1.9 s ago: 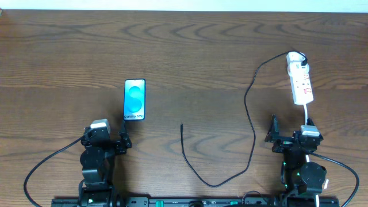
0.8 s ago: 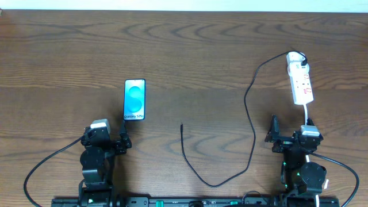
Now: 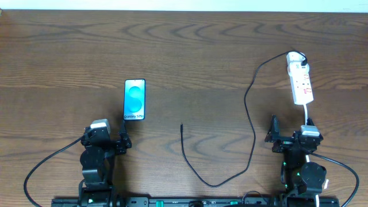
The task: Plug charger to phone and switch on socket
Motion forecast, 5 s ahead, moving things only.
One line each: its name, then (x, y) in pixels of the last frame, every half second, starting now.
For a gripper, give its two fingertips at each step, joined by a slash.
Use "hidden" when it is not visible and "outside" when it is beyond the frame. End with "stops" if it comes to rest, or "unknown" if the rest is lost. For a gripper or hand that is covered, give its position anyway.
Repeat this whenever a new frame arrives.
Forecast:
robot's left gripper: (97, 125)/(122, 122) (97, 125)/(122, 122) (97, 125)/(122, 122) (97, 125)/(122, 122) (96, 125)/(121, 122) (87, 120)/(115, 116) (87, 115)/(115, 112) (89, 101)/(118, 100) (108, 87)/(135, 90) (117, 85)/(143, 89) (123, 86)/(137, 88)

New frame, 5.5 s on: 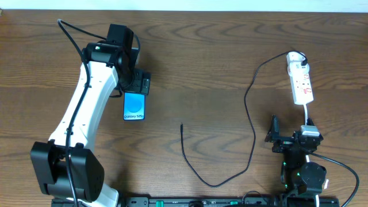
robot's left gripper: (116, 85)/(144, 89) (118, 91)/(146, 95) (120, 98)/(147, 99) (122, 100)/(148, 101) (120, 97)/(146, 96) (120, 94)/(146, 93) (121, 93)/(147, 92) (124, 100)/(148, 100) stops

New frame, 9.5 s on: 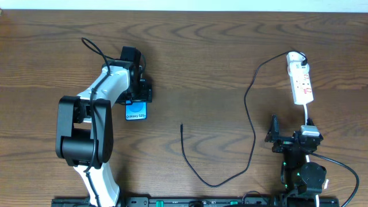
blue-screen smartphone: (136, 99) (136, 99) (136, 99) (136, 99) (136, 99) (134, 95) (151, 94) (175, 93) (181, 93) stops
robot's left gripper: (126, 100)/(147, 100) (126, 100)/(146, 100) (127, 100)/(146, 100) (127, 100)/(146, 100) (127, 100)/(146, 100) (126, 98)/(145, 98) (141, 95)/(159, 93) (172, 100)/(182, 85) (180, 101)/(186, 79) stops

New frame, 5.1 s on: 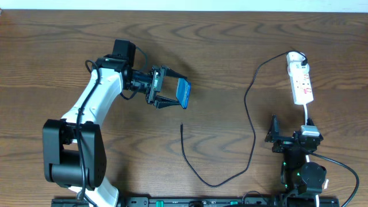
blue-screen smartphone: (183, 93) (183, 93) (183, 93) (183, 85) (178, 74) (171, 67) (170, 58) (167, 52) (167, 52) (170, 53) (183, 58)
robot's left gripper: (180, 101)/(186, 79) (180, 101)/(186, 79) (180, 101)/(186, 79) (182, 89)/(187, 69) (176, 78)/(183, 60) (169, 74)/(176, 55) (168, 65)/(174, 47) (164, 60)/(171, 41) (164, 60)/(170, 41) (164, 60)/(171, 41) (179, 66)/(188, 48)
robot's right gripper: (275, 116)/(307, 119) (275, 116)/(307, 119) (275, 116)/(307, 119) (275, 116)/(307, 119) (275, 116)/(307, 119) (275, 116)/(307, 119) (275, 116)/(307, 119) (262, 119)/(291, 117) (252, 96)/(279, 89) (227, 86)/(236, 74) (226, 84)/(237, 72)

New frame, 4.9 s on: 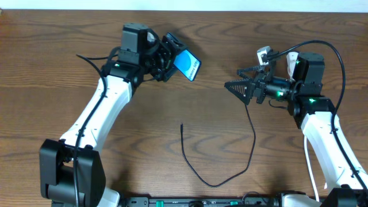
blue-screen smartphone: (182, 58) (190, 62) (199, 65) (207, 68) (216, 73) (220, 76) stops
robot's left gripper: (177, 65)/(186, 47) (186, 69)/(194, 50) (200, 76)/(208, 57) (201, 77)/(208, 57) (211, 84)/(219, 64) stops
robot's right gripper: (226, 84)/(237, 72) (227, 81)/(239, 72) (211, 85)/(226, 76) (207, 80)/(224, 74) (208, 79)/(224, 74) (209, 80)/(223, 76) (210, 81)/(223, 78) (212, 81)/(220, 79) (213, 81)/(219, 79) stops

